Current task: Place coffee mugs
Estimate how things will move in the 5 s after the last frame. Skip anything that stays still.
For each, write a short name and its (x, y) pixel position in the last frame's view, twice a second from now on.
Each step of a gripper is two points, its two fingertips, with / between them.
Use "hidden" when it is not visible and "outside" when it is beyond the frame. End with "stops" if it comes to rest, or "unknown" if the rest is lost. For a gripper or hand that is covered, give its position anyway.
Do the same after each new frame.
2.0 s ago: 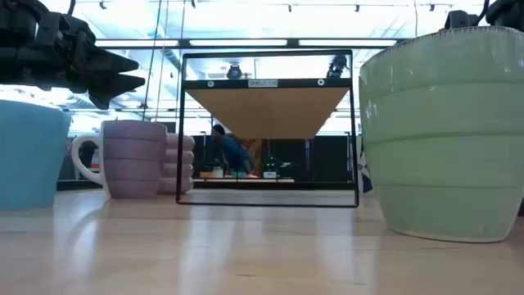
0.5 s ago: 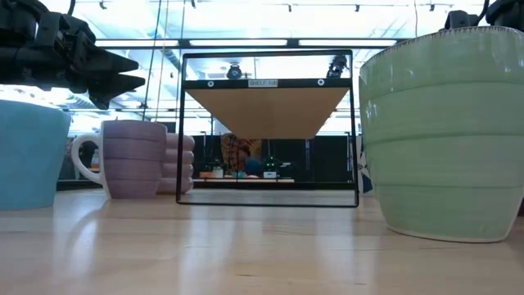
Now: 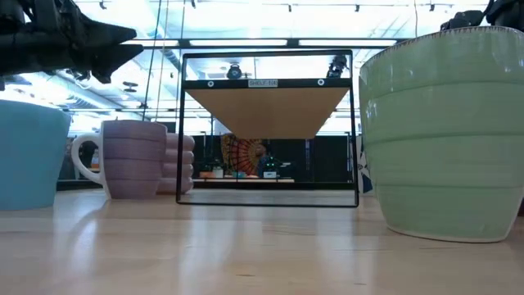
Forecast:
pink ribbed mug: (165, 164) (165, 164) (165, 164) (165, 164) (165, 164) (165, 164) (165, 164) (165, 164) (167, 164) (169, 164) (178, 154)
robot's left gripper: (144, 49)/(136, 34) (145, 55)/(138, 35) (143, 65)/(139, 47) (142, 101)/(146, 90) (139, 105)/(141, 101) (132, 133)/(136, 129) (136, 139)/(137, 136) (141, 152)/(141, 152) (139, 157)/(139, 157) (143, 156)/(142, 156) (156, 143)/(156, 143)
robot's right gripper: (383, 70)/(382, 80) (383, 59)/(382, 73) (376, 48)/(374, 61) (350, 51)/(351, 58) (338, 36)/(337, 44) (341, 29)/(337, 37) (342, 34)/(337, 41) (343, 31)/(337, 39) (339, 36)/(334, 44) stops

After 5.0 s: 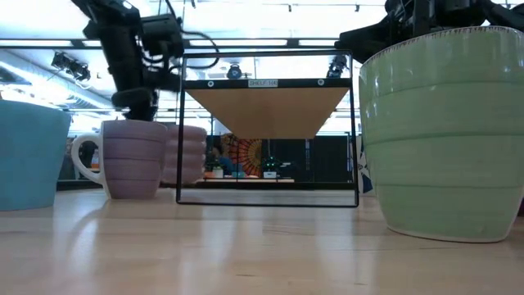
pink ribbed mug: (178, 154) (192, 117) (222, 95) hidden hidden hidden hidden hidden hidden hidden hidden
robot's left gripper: (156, 143)/(156, 143) (175, 107)/(175, 108) (207, 89)/(207, 89) (225, 100)/(224, 100) (230, 101)/(229, 101) (233, 100)/(232, 100) (237, 98)/(236, 98) (236, 99)/(235, 98) (233, 91)/(232, 91) (239, 75)/(236, 75) (259, 75)/(255, 80)

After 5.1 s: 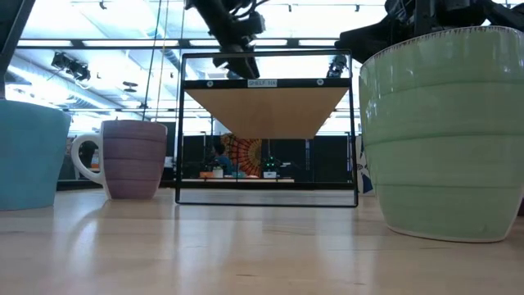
robot's left gripper: (258, 77)/(255, 83) (257, 86)/(254, 92) (258, 86)/(255, 91) (257, 71)/(255, 75) (237, 62)/(237, 63) (223, 76)/(224, 74) (207, 86)/(207, 84) (192, 86)/(192, 83) (176, 73)/(176, 70) (174, 74)/(172, 69) (172, 78)/(170, 72)
robot's right gripper: (339, 36)/(333, 44) (339, 35)/(333, 44) (339, 35)/(333, 44) (339, 36)/(333, 45) (338, 44)/(333, 52) (331, 70)/(332, 77) (357, 99)/(360, 104) (411, 132)/(414, 135) (407, 137)/(411, 139) (400, 161)/(404, 163) (396, 162)/(397, 163)

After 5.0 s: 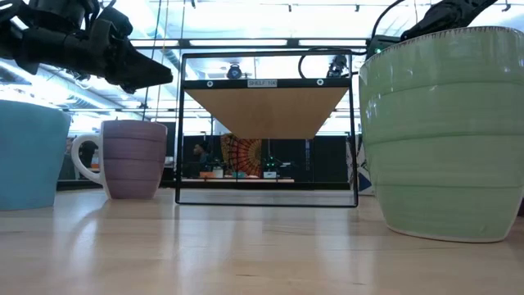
blue and white patterned mug: (378, 164) (379, 162) (375, 140) (364, 115) (340, 105) (309, 99) (302, 98) hidden hidden hidden hidden
robot's right gripper: (396, 162)/(397, 163) (399, 159)/(399, 160) (396, 138)/(397, 139) (383, 104)/(384, 105) (350, 95)/(349, 96) (325, 97)/(324, 99) (316, 97)/(315, 98) (314, 104)/(314, 106) (315, 106)/(315, 108) (315, 106)/(315, 109) (325, 83)/(325, 87)

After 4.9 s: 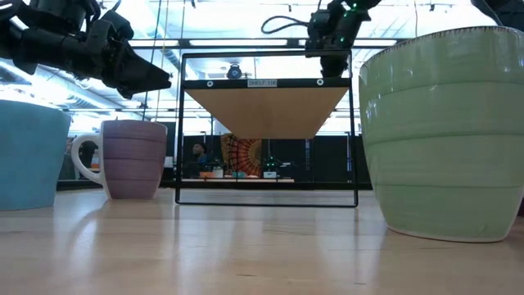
purple mug with white handle: (128, 159) (128, 159) (128, 159) (128, 159) (128, 159) (128, 159) (128, 159) (128, 159) (133, 159) (142, 159) (149, 141)
robot's left gripper: (171, 85)/(168, 77) (159, 88)/(158, 79) (123, 95)/(120, 85) (83, 111)/(80, 99) (72, 122)/(69, 112) (86, 120)/(80, 116) (96, 127)/(91, 125) (97, 135)/(95, 133) (98, 155)/(96, 155) (112, 156)/(111, 156) (127, 135)/(125, 135)
robot's right gripper: (322, 91)/(322, 95) (332, 53)/(333, 59) (334, 38)/(337, 44) (328, 44)/(329, 49) (330, 42)/(328, 48) (336, 47)/(332, 52) (336, 44)/(331, 50) (336, 42)/(331, 48) (336, 39)/(331, 46) (337, 42)/(331, 48) (336, 51)/(332, 57)

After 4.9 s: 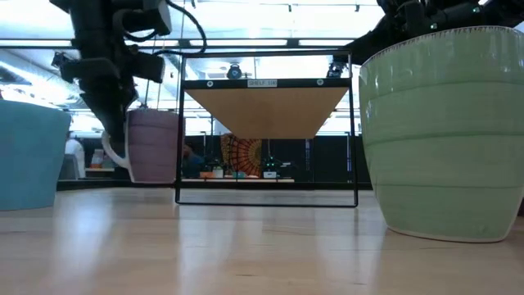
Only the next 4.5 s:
purple mug with white handle: (150, 145) (147, 125) (158, 103) (161, 77) (192, 59) (227, 64) (248, 62) (245, 81) (242, 90) (239, 94)
robot's left gripper: (122, 141)/(120, 141) (121, 120)/(118, 121) (134, 101)/(131, 101) (136, 83)/(133, 83) (170, 59)/(168, 59) (215, 69)/(214, 68) (231, 67)/(230, 66) (228, 88)/(227, 88) (223, 92)/(221, 91) (222, 97)/(220, 96)
robot's right gripper: (336, 52)/(333, 58) (345, 50)/(342, 56) (344, 57)/(341, 62) (344, 64)/(342, 68) (341, 58)/(338, 62) (337, 48)/(334, 53) (331, 54)/(329, 60) (329, 55)/(328, 61) (329, 50)/(327, 57) (328, 48)/(327, 54)

